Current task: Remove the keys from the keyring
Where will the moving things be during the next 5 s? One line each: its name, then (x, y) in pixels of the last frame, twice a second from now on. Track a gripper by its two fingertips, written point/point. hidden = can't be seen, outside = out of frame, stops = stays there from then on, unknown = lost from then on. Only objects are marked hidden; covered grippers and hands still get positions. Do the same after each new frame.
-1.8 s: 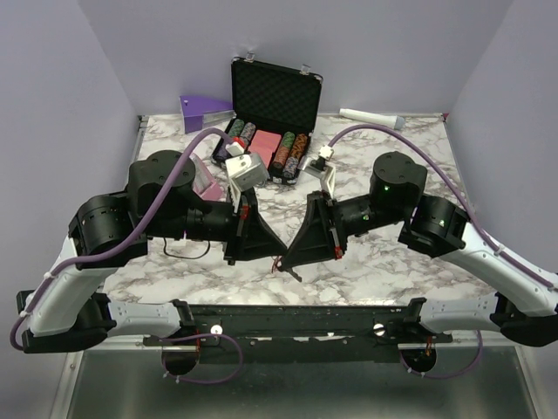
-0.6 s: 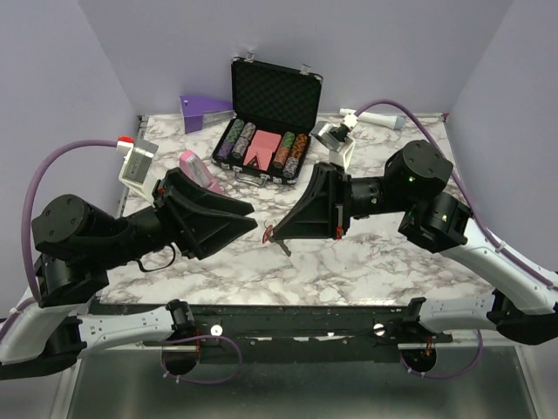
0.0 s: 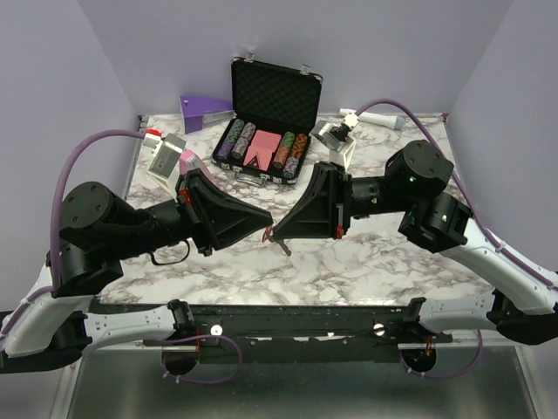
red key tag: (267, 234) (266, 236) (266, 245) (267, 249) (265, 241) (265, 231) (269, 222) (272, 220) stops
silver key: (282, 246) (282, 249) (285, 256) (285, 259) (281, 252) (279, 243) (281, 234) stops
robot's left gripper: (274, 214)/(274, 215) (277, 216)/(277, 216) (287, 233)/(287, 233) (289, 235)/(289, 235) (262, 200)/(272, 225) (251, 205)/(258, 225) (265, 198)/(269, 208) (277, 195)/(281, 202) (278, 196)/(280, 200) (278, 198)/(278, 198) (280, 204)/(280, 204)
robot's right gripper: (273, 232)/(273, 232) (272, 233)/(272, 233) (275, 245)/(275, 245) (276, 249)/(276, 249) (270, 243)/(270, 243) (267, 228)/(267, 228) (273, 220)/(273, 220) stops

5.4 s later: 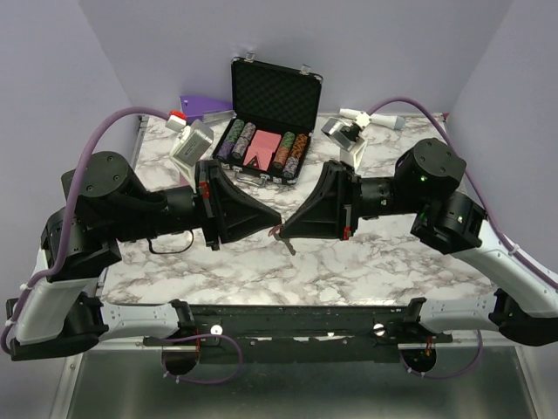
red key tag: (274, 230) (276, 242) (280, 252) (290, 261) (297, 265) (296, 262) (292, 259) (292, 256) (298, 253) (300, 233) (292, 194)
silver key: (287, 244) (291, 255) (294, 265) (302, 274) (308, 279) (307, 275) (305, 271) (309, 266) (317, 259) (321, 239) (317, 208)
robot's left gripper: (285, 218)/(285, 218) (293, 233)/(293, 233) (300, 241)/(300, 241) (308, 248)/(308, 248) (316, 253)/(316, 253) (313, 252)/(313, 252) (312, 252)/(312, 252) (313, 248)/(313, 248) (316, 245)/(316, 245) (309, 247)/(309, 247) (289, 293)/(289, 293)
robot's right gripper: (277, 228)/(277, 228) (279, 242)/(279, 242) (283, 251)/(283, 251) (289, 259)/(289, 259) (296, 264)/(296, 264) (294, 259)/(294, 259) (296, 255)/(296, 255) (303, 249)/(303, 249) (309, 242)/(309, 242) (307, 240)/(307, 240) (305, 191)/(305, 191)

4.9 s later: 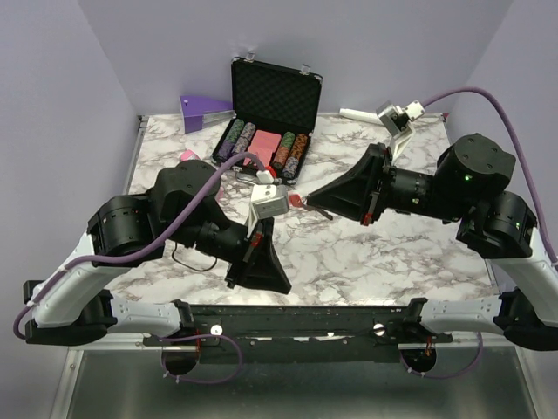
red key tag: (296, 201) (282, 198) (271, 203) (263, 208) (252, 203) (245, 189) (243, 183) hidden hidden (260, 208) (271, 213)
silver key: (320, 211) (306, 207) (294, 208) (282, 210) (273, 206) (268, 200) (267, 197) (268, 198) (265, 205) (272, 199) (292, 196)
robot's left gripper: (290, 290)/(290, 290) (277, 273)/(279, 280) (242, 220)/(251, 242) (249, 201)/(262, 225) (239, 179)/(255, 209) (249, 173)/(259, 190) (255, 181)/(255, 181) (260, 184)/(260, 184) (266, 197)/(266, 197) (271, 198)/(271, 198) (280, 205)/(280, 205)
robot's right gripper: (307, 196)/(307, 196) (293, 190)/(293, 190) (281, 196)/(281, 196) (267, 199)/(267, 199) (256, 191)/(256, 191) (254, 187)/(254, 187) (252, 183)/(252, 183) (253, 184)/(253, 184) (247, 192)/(247, 192) (256, 182)/(256, 182) (281, 179)/(281, 179)

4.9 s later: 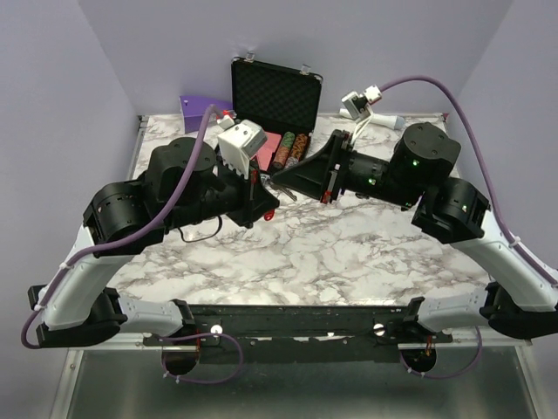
red key tag: (269, 213) (275, 214) (277, 223) (269, 237) (259, 243) (249, 247) (248, 247) (259, 235) (254, 230) (259, 230) (269, 242)
silver key: (285, 191) (311, 208) hidden hidden hidden (310, 225) stops
robot's left gripper: (278, 203)/(278, 203) (282, 201)/(282, 201) (285, 211)/(285, 211) (278, 224)/(278, 224) (266, 234)/(266, 234) (255, 235)/(255, 235) (254, 236)/(254, 236) (265, 227)/(265, 227) (259, 221)/(259, 221) (261, 222)/(261, 222) (256, 220)/(275, 225)
robot's right gripper: (274, 176)/(274, 176) (302, 188)/(302, 188) (324, 235)/(324, 235) (335, 229)/(335, 229) (331, 211)/(331, 211) (312, 208)/(312, 208) (298, 212)/(322, 208) (309, 195)/(337, 193) (337, 209)/(362, 211) (346, 224)/(372, 228) (348, 227)/(374, 231)

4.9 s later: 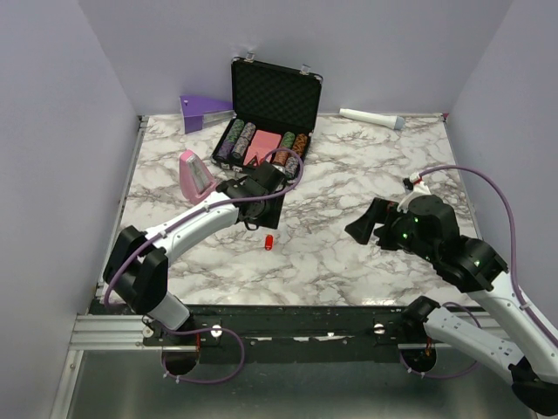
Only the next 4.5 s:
robot's left gripper: (257, 221)/(273, 225) (251, 208)/(277, 214) (215, 210)/(244, 217) (181, 212)/(210, 211) (175, 202)/(203, 201) (170, 189)/(198, 187) stops
robot's right gripper: (348, 226)/(374, 230) (347, 226)/(373, 229) (347, 219)/(372, 223) (342, 218)/(366, 224) (339, 217)/(362, 224) (333, 217)/(356, 225) (340, 214)/(365, 225) (351, 205)/(380, 210) (380, 202)/(408, 210) (383, 188)/(410, 195)

